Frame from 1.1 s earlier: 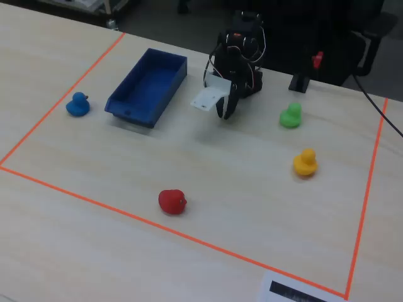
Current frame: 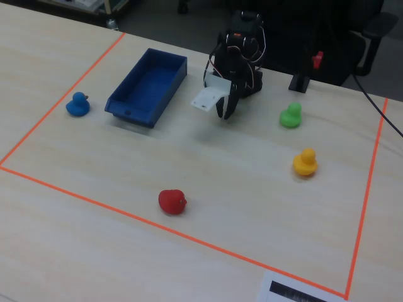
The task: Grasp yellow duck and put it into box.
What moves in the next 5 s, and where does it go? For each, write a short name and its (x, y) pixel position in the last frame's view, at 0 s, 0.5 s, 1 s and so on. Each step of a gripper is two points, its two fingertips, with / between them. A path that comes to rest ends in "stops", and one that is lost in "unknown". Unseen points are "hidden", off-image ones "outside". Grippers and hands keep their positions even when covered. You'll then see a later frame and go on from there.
yellow rubber duck: (305, 163) (305, 163) (305, 163) (305, 163) (305, 163) (305, 163) (305, 163) (305, 163) (305, 163) (294, 153) (282, 143)
black robot gripper: (220, 117)/(225, 119) (220, 117)/(225, 119) (220, 117)/(225, 119) (225, 113)/(234, 116) (236, 104)/(256, 110) (247, 96)/(277, 103) (275, 113)/(307, 121) (294, 130)/(326, 138) (298, 144)/(331, 152) (288, 140)/(313, 147) (277, 136)/(295, 143)

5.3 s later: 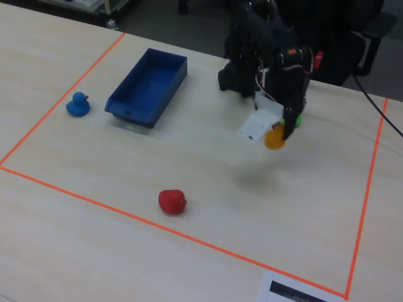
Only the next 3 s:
yellow rubber duck: (275, 137) (123, 79) (136, 81) (140, 106) stops
black robot gripper: (271, 134)/(284, 140) (127, 78)/(128, 87) (140, 79)/(142, 88) (137, 81)/(139, 95) (165, 93)/(170, 104) (193, 106)/(201, 114) (216, 116)/(226, 121)

